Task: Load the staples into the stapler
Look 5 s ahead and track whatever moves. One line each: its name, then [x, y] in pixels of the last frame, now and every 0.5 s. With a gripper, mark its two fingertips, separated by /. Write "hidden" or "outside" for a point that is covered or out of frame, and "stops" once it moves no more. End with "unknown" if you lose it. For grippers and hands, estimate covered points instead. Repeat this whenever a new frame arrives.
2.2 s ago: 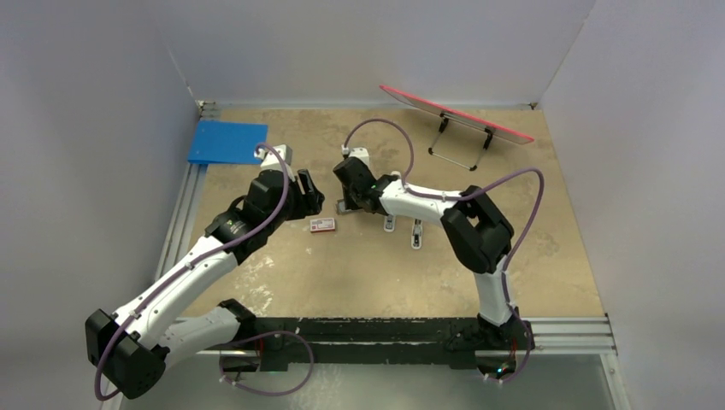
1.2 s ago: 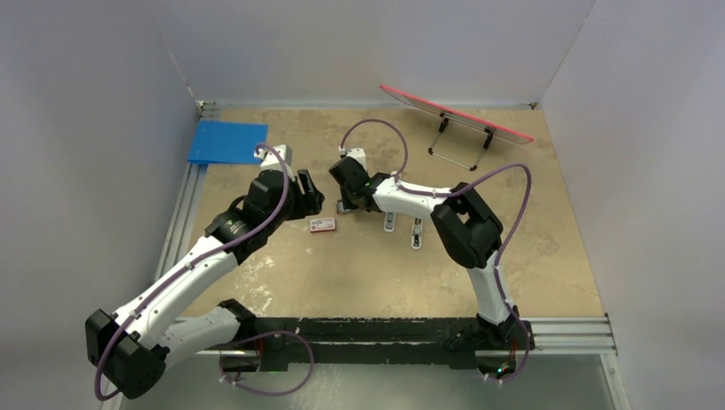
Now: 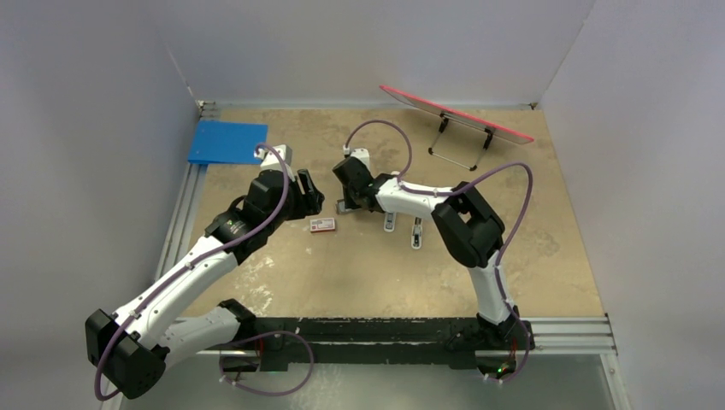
robot's right gripper: [352, 200]/[360, 199] [353, 200]/[357, 200] [355, 198]/[357, 198] [355, 186]/[359, 186] [362, 192]/[366, 191] [362, 205]/[366, 204] [359, 204]/[365, 202] [344, 210]/[351, 206] [345, 214]/[351, 211] [346, 212]/[348, 211] [345, 204]/[347, 203]

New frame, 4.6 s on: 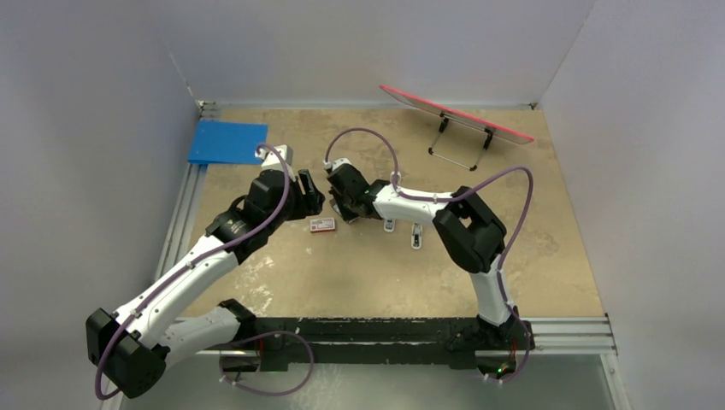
robot's right gripper: [346, 211]/[348, 210] [349, 209]/[352, 208] [368, 244]/[370, 243] [364, 247]/[376, 241] [366, 239]/[378, 239] [367, 245]/[378, 246] [369, 246]/[379, 247] [372, 248]/[378, 248] [367, 251]/[379, 249] [368, 249]/[382, 249] [374, 252]/[383, 252]

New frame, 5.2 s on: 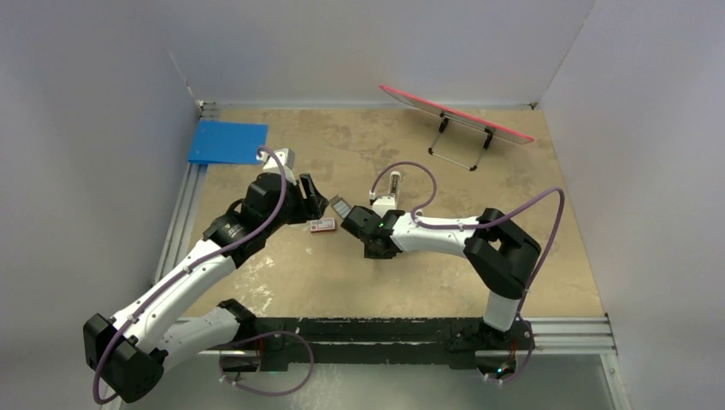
robot's right gripper: [374, 253]/[381, 253] [375, 252]/[382, 252] [372, 249]/[378, 249] [374, 249]/[377, 249] [387, 238]/[389, 238] [422, 232]/[425, 233] [418, 228]/[421, 228] stops

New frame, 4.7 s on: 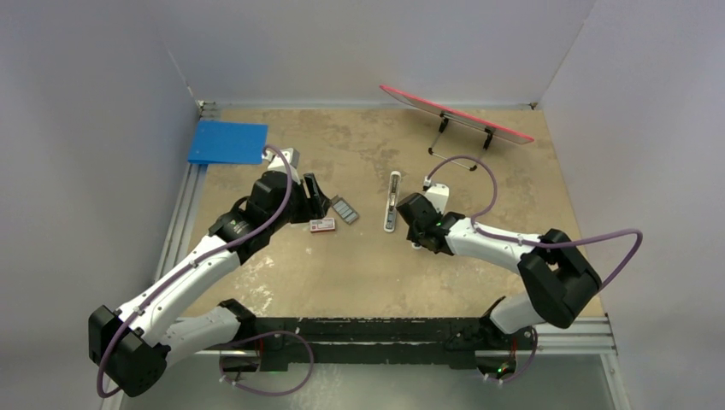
robot's left gripper: [310, 203]/[330, 201] [310, 203]/[330, 201] [310, 204]/[330, 201] [310, 204]/[330, 202] [311, 204]/[330, 202] [312, 205]/[331, 202] [319, 206]/[338, 205] [329, 211]/[351, 211] [339, 220]/[359, 220] [360, 233]/[373, 232] [373, 247]/[381, 246]
robot's right gripper: [415, 231]/[423, 232] [412, 223]/[416, 224] [409, 226]/[415, 227] [408, 228]/[415, 229] [408, 229]/[416, 231] [408, 220]/[417, 222] [412, 182]/[430, 188] [413, 200]/[427, 203] [414, 212]/[422, 213] [416, 210]/[423, 211] [395, 218]/[402, 219]

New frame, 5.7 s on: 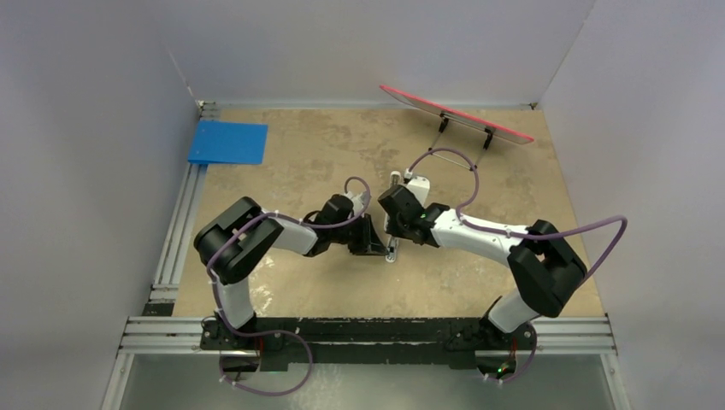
robot's left gripper: [386, 252]/[387, 252] [387, 253]/[388, 253] [389, 255]/[390, 254] [388, 255]/[390, 254] [389, 255]/[390, 254] [389, 255]/[390, 254] [389, 255]/[390, 254] [388, 254]/[389, 254] [381, 254]/[385, 252] [372, 248]/[377, 247] [372, 248]/[377, 247]
robot's right gripper: [391, 226]/[398, 228] [391, 236]/[398, 237] [391, 249]/[398, 250] [386, 254]/[405, 258] [388, 256]/[400, 259] [389, 250]/[399, 252] [392, 254]/[398, 255] [392, 253]/[398, 254] [392, 238]/[407, 240] [393, 250]/[402, 251] [393, 253]/[399, 253]

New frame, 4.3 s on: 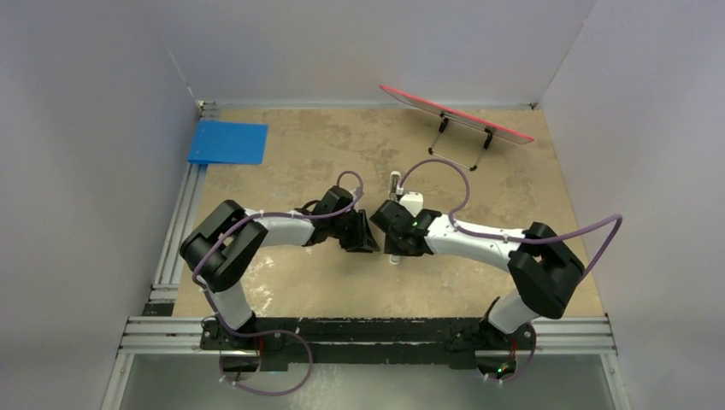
small white stapler: [395, 254] [395, 254] [395, 254] [395, 254] [401, 247] [413, 232] [423, 220] stops
robot's left gripper: [373, 249]/[378, 248] [372, 248]/[377, 247] [371, 247]/[376, 246] [362, 246]/[369, 244] [360, 245]/[368, 243] [359, 242]/[368, 240] [356, 241]/[367, 239] [352, 240]/[365, 237] [356, 246]/[368, 243] [367, 238]/[378, 235] [375, 235]/[379, 234]
robot's right gripper: [392, 247]/[406, 248] [393, 252]/[400, 252] [392, 252]/[400, 252] [386, 249]/[405, 250] [393, 251]/[401, 252] [416, 222]/[425, 224] [415, 202]/[432, 205] [399, 159]/[421, 164] [390, 173]/[407, 175] [391, 176]/[400, 177] [380, 187]/[389, 187]

